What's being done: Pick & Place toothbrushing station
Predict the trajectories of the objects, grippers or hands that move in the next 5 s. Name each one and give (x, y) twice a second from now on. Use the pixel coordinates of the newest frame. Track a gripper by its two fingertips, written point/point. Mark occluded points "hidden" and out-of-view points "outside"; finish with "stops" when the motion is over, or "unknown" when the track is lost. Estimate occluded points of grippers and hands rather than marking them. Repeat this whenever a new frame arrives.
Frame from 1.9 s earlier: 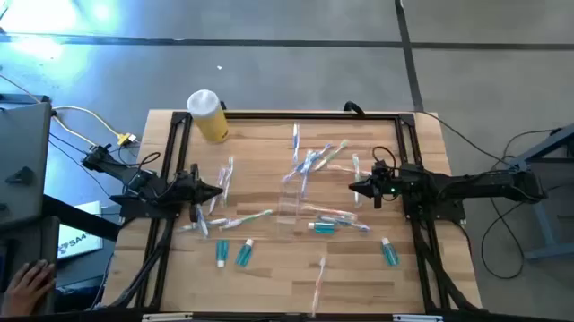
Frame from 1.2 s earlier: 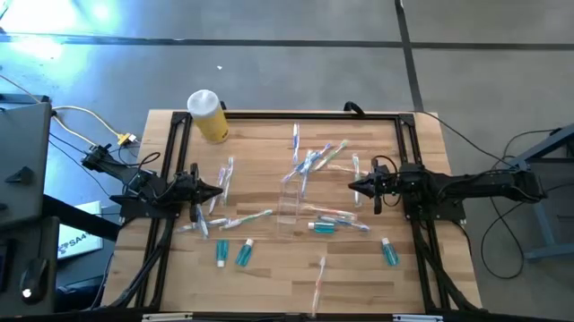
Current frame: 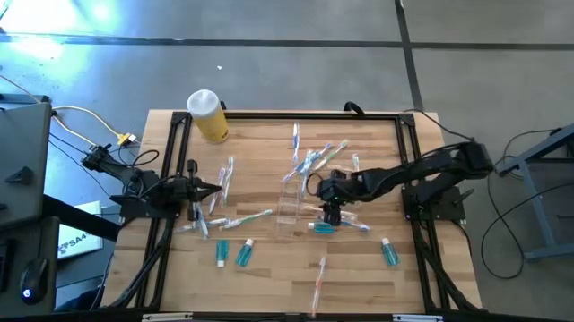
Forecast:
wrapped pink toothbrush: (328, 211) (328, 211) (328, 211) (328, 208) (311, 182) (289, 181) (282, 180) stops
robot's left gripper: (222, 190)/(222, 190) (223, 194)/(223, 194) (223, 195)/(223, 195) (223, 188)/(223, 188) (221, 180)/(221, 180) (221, 180)/(221, 180) (222, 181)/(222, 182) (222, 183)/(222, 183) (222, 184)/(222, 184) (222, 186)/(223, 186) (224, 197)/(222, 206)
robot's right gripper: (320, 207)/(321, 198) (322, 214)/(323, 205) (321, 214)/(321, 206) (321, 199)/(321, 199) (303, 182)/(303, 181) (283, 178)/(282, 177) (276, 177)/(276, 177) (274, 173)/(274, 173) (278, 178)/(278, 178) (278, 185)/(278, 178) (280, 183)/(281, 168)

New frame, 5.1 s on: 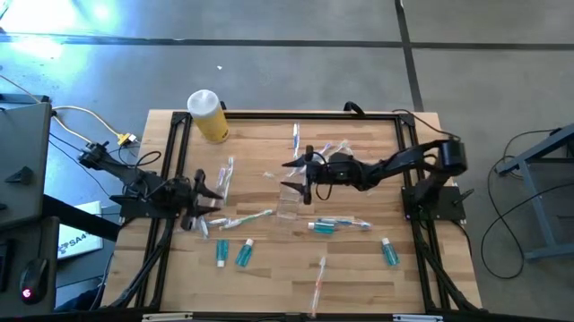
robot's left gripper: (224, 201)/(222, 211) (237, 214)/(234, 224) (246, 227)/(249, 234) (245, 237)/(252, 242) (244, 240)/(252, 244) (244, 240)/(252, 243) (244, 240)/(252, 244) (244, 243)/(250, 246) (246, 242)/(250, 245) (248, 232)/(251, 236) (280, 206)/(281, 212)
robot's right gripper: (281, 181)/(282, 166) (283, 181)/(285, 165) (285, 180)/(289, 164) (288, 186)/(292, 171) (289, 195)/(292, 180) (289, 195)/(292, 180) (289, 195)/(292, 180) (289, 198)/(292, 183) (291, 198)/(293, 183) (299, 189)/(302, 176) (307, 182)/(313, 170)

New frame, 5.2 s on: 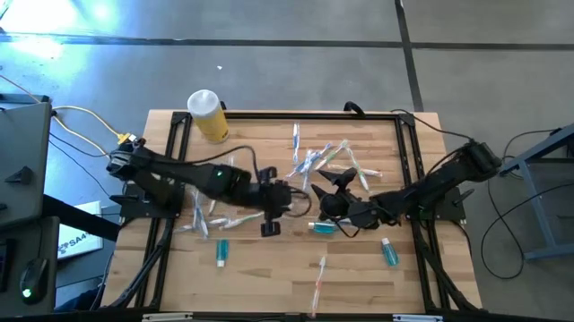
robot's left gripper: (290, 201)/(290, 206) (304, 198)/(304, 203) (300, 196)/(299, 201) (299, 199)/(298, 204) (299, 196)/(298, 201) (302, 194)/(302, 199) (305, 196)/(305, 201) (304, 193)/(304, 205) (304, 193)/(304, 205) (303, 188)/(303, 201) (298, 186)/(297, 199)
robot's right gripper: (312, 184)/(319, 171) (323, 201)/(325, 184) (322, 202)/(325, 185) (322, 203)/(324, 186) (322, 204)/(324, 187) (322, 204)/(324, 187) (322, 204)/(324, 187) (322, 204)/(324, 187) (322, 204)/(324, 187) (322, 204)/(324, 187) (316, 181)/(321, 165)

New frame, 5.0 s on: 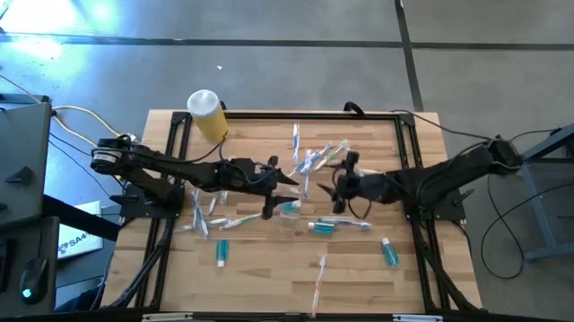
wrapped pale green toothbrush: (357, 169) (357, 169) (357, 169) (357, 169) (357, 169) (358, 169) (354, 167) (322, 172) (294, 175) (288, 175) (287, 176)
robot's left gripper: (298, 186)/(297, 199) (267, 159)/(269, 173) (260, 159)/(263, 171) (270, 151)/(272, 164) (267, 139)/(270, 152) (268, 162)/(269, 174) (262, 187)/(261, 200) (256, 198)/(256, 211) (258, 191)/(259, 205) (256, 196)/(257, 210) (257, 192)/(258, 205)
robot's right gripper: (316, 181)/(321, 165) (318, 163)/(322, 148) (332, 163)/(338, 150) (351, 154)/(362, 146) (350, 162)/(360, 154) (353, 161)/(358, 158) (353, 152)/(354, 151) (310, 167)/(311, 167) (289, 174)/(289, 173) (285, 170)/(285, 169) (282, 174)/(282, 173)

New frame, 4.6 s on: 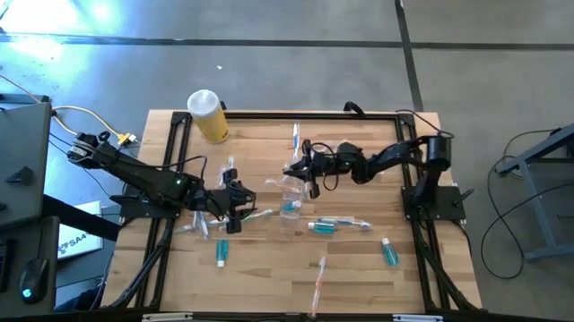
robot's left gripper: (256, 193)/(257, 207) (256, 191)/(258, 204) (256, 184)/(259, 197) (257, 185)/(260, 199) (252, 192)/(255, 205) (252, 198)/(255, 210) (261, 208)/(262, 220) (261, 208)/(262, 219) (253, 206)/(256, 216) (253, 211)/(253, 212) (256, 204)/(256, 204)
robot's right gripper: (283, 172)/(283, 171) (282, 173)/(282, 172) (283, 178)/(283, 177) (284, 182)/(282, 175) (287, 180)/(284, 167) (294, 195)/(289, 181) (294, 207)/(289, 193) (298, 224)/(291, 211) (306, 236)/(299, 222) (305, 232)/(300, 217) (300, 218)/(299, 203)

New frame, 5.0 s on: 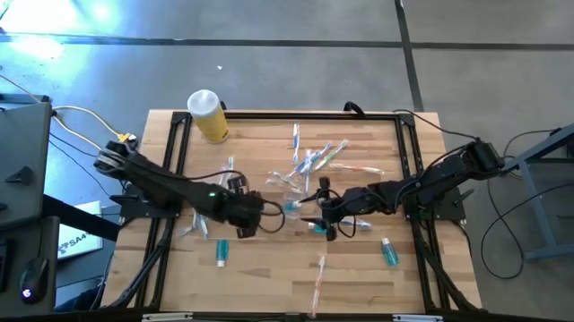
wrapped green toothbrush: hidden (277, 213) (282, 209) (288, 204) (290, 200) (292, 198) (293, 195) stops
robot's left gripper: (256, 204)/(256, 204) (285, 212)/(285, 212) (289, 208)/(289, 208) (295, 204)/(295, 204) (298, 199)/(298, 199) (298, 199)/(298, 200) (297, 187)/(298, 201) (293, 178)/(295, 194) (287, 180)/(289, 195) (283, 182)/(285, 197) (278, 184)/(280, 198)
robot's right gripper: (300, 218)/(299, 203) (297, 221)/(296, 205) (298, 219)/(296, 202) (297, 215)/(295, 198) (295, 209)/(294, 197) (293, 201)/(293, 198) (299, 189)/(299, 187) (296, 177)/(297, 175) (293, 179)/(294, 177) (292, 184)/(294, 174) (303, 195)/(304, 176)

